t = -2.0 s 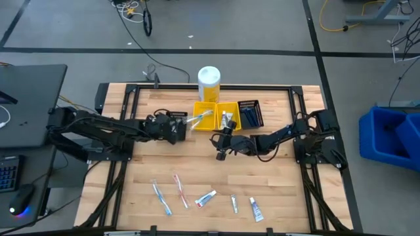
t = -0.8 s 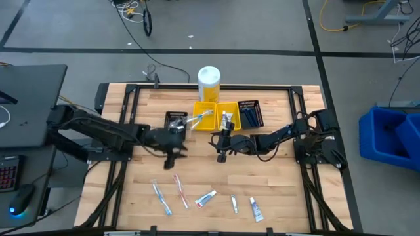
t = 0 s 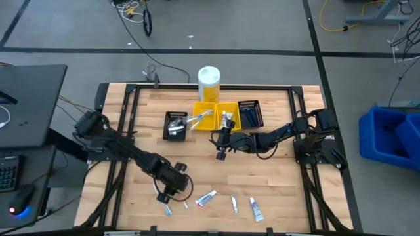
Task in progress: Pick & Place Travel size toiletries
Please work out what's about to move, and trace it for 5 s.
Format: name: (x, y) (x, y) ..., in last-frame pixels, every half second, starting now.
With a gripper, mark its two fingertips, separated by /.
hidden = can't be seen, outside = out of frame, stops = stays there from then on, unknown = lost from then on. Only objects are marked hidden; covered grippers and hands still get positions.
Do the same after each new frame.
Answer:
red wrapped toothbrush: (181, 191) (181, 189) (182, 186) (189, 169) (194, 140) (196, 123) (196, 122) stops
robot's left gripper: (182, 187)/(178, 193) (179, 182)/(176, 187) (181, 183)/(181, 184) (184, 168)/(184, 169) (189, 135)/(189, 136) (198, 119)/(199, 119) (199, 122)/(200, 123) (197, 116)/(199, 117) (204, 112)/(206, 115) (207, 111)/(207, 111) (203, 115)/(203, 115)
robot's right gripper: (209, 139)/(211, 132) (209, 139)/(211, 132) (209, 140)/(211, 133) (213, 144)/(215, 137) (219, 154)/(220, 148) stops

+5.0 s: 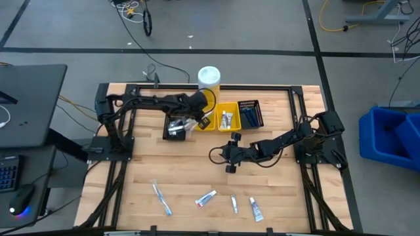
robot's left gripper: (203, 115)/(203, 115) (204, 113)/(204, 113) (197, 114)/(197, 114) (184, 120)/(185, 123) (186, 122)/(187, 129) (188, 122)/(190, 130) (187, 123)/(188, 130) (188, 122)/(189, 129) (188, 120)/(190, 129) (187, 120)/(189, 126) (190, 120)/(191, 124)

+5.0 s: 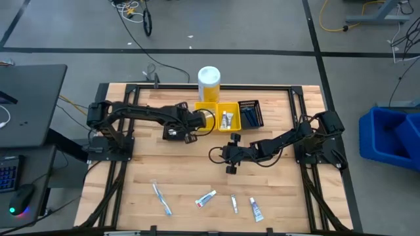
robot's left gripper: (190, 120)/(191, 124) (190, 120)/(192, 122) (195, 122)/(198, 124) (197, 119)/(202, 123) (197, 121)/(201, 126) (179, 126)/(181, 132) (176, 158)/(176, 164) (164, 188)/(161, 193) (160, 193)/(157, 199) (159, 191)/(156, 196) (160, 186)/(159, 190)
robot's right gripper: (220, 155)/(221, 150) (220, 155)/(221, 150) (219, 155)/(220, 150) (219, 155)/(220, 150) (219, 155)/(220, 150) (215, 159)/(216, 151) (212, 158)/(214, 148) (212, 157)/(214, 149) (212, 157)/(214, 149) (212, 159)/(213, 151) (212, 161)/(213, 151)

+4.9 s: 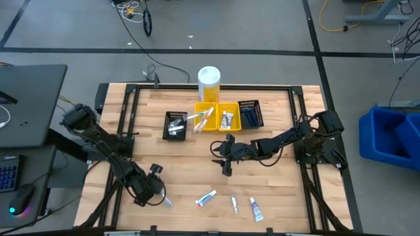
blue wrapped toothbrush: (160, 193) (170, 188) (182, 181) (190, 173) (192, 169) (192, 169) (195, 164) (196, 164) (197, 163) (198, 165) (199, 161)
robot's left gripper: (160, 186)/(158, 191) (167, 187)/(167, 188) (182, 179)/(182, 181) (192, 172)/(193, 174) (194, 168)/(194, 170) (194, 168)/(194, 170) (197, 163)/(197, 165) (198, 163)/(198, 165) (199, 162)/(199, 164) (199, 165)/(199, 167) (199, 160)/(200, 164)
robot's right gripper: (212, 160)/(213, 151) (211, 160)/(213, 151) (211, 165)/(212, 156) (209, 174)/(208, 165) (208, 173)/(207, 164) (207, 169)/(207, 160) (204, 168)/(204, 158) (205, 168)/(204, 158) (204, 166)/(204, 161) (204, 166)/(204, 163) (205, 163)/(205, 160)

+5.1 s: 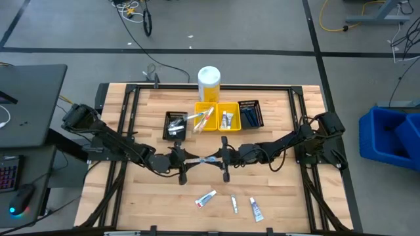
blue wrapped toothbrush: (199, 160) (203, 158) (208, 148) (211, 134) (215, 119) (215, 114) stops
robot's left gripper: (199, 157)/(200, 162) (198, 155)/(199, 161) (187, 154)/(188, 160) stops
robot's right gripper: (205, 162)/(205, 159) (208, 160)/(208, 157) (215, 144)/(215, 141) (213, 119)/(214, 117) (211, 115)/(212, 114) (211, 116)/(212, 112) (209, 117)/(214, 108) (208, 121)/(212, 110) (207, 145)/(209, 134) (214, 171)/(213, 160) (226, 198)/(223, 188)

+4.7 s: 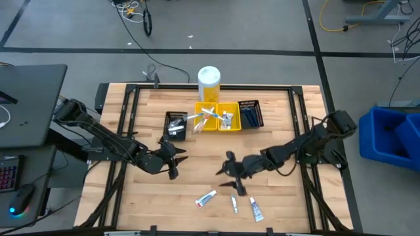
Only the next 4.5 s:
robot's right gripper: (219, 185)/(216, 174) (231, 202)/(228, 192) (225, 138)/(230, 130) (225, 123)/(229, 116) (224, 124)/(228, 117) (224, 124)/(227, 120) (223, 121)/(224, 120) (215, 124)/(216, 122) (218, 122)/(220, 121) (217, 128)/(219, 127)

